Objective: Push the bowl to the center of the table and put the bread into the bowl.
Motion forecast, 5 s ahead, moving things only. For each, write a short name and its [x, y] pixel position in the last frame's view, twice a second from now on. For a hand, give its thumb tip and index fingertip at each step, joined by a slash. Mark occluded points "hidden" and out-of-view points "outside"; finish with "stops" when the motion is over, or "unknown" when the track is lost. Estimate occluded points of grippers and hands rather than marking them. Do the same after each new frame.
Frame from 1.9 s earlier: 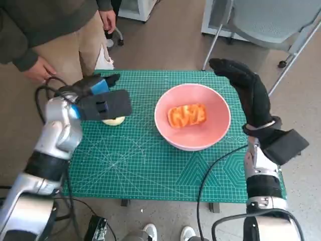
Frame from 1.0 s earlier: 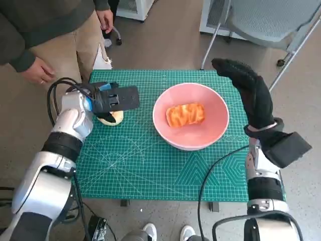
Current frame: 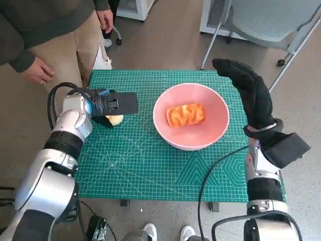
round bread bun: [112, 113] [112, 113] [112, 113] [112, 113] [112, 113] [112, 113] [112, 113] [112, 113] [112, 113] [113, 112] [116, 92]
left robot hand: [112, 127]/[116, 92] [112, 130]/[115, 95] [114, 129]/[117, 97] [116, 122]/[120, 97] [116, 123]/[121, 102] [115, 123]/[121, 102] [115, 123]/[120, 102] [115, 123]/[120, 102] [115, 123]/[120, 102] [115, 118]/[120, 97] [119, 102]/[126, 78]

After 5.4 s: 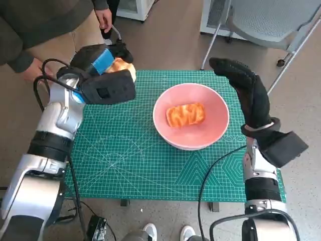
round bread bun: [120, 73] [121, 75] [151, 81] [163, 87] [175, 93] [183, 99] [193, 116] [195, 130] [184, 131] [188, 132] [187, 132]
left robot hand: [122, 88]/[131, 60] [123, 90]/[133, 64] [152, 96]/[162, 71] [162, 101]/[174, 78] [172, 107]/[187, 86] [178, 111]/[196, 90] [179, 111]/[202, 83] [181, 105]/[202, 67] [175, 93]/[183, 43] [158, 86]/[152, 30] [148, 94]/[142, 37]
right robot hand: [231, 83]/[209, 61] [231, 83]/[209, 61] [230, 83]/[208, 61] [233, 83]/[211, 61] [236, 84]/[215, 62] [237, 84]/[216, 61] [236, 85]/[215, 62] [236, 85]/[215, 62] [237, 81]/[216, 58] [236, 75]/[214, 52] [234, 73]/[211, 49]
human hand on the left: [53, 74]/[51, 80] [52, 74]/[51, 80] [55, 73]/[55, 79] [55, 74]/[55, 80] [55, 74]/[54, 80] [55, 74]/[54, 79] [55, 74]/[53, 79] [53, 75]/[52, 80] [52, 74]/[51, 80] [45, 74]/[44, 80] [37, 75]/[35, 81]
human hand on the right: [102, 28]/[107, 32] [102, 28]/[107, 32] [105, 27]/[110, 31] [105, 27]/[109, 31] [105, 27]/[109, 31] [104, 27]/[109, 31] [104, 27]/[109, 31] [103, 28]/[108, 31] [102, 28]/[107, 32] [100, 31]/[104, 35] [94, 35]/[99, 39]

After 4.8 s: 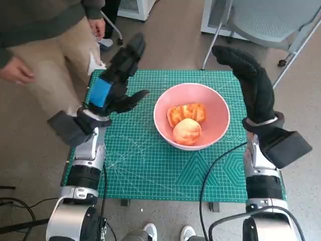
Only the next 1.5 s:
left robot hand: [149, 91]/[142, 35] [147, 97]/[141, 41] [145, 103]/[140, 46] [144, 106]/[140, 50]
right robot hand: [234, 73]/[212, 49] [233, 72]/[210, 48] [231, 71]/[207, 47] [230, 70]/[206, 47]
human hand on the left: [34, 76]/[32, 81] [42, 74]/[40, 81] [51, 72]/[48, 80] [57, 70]/[52, 80]

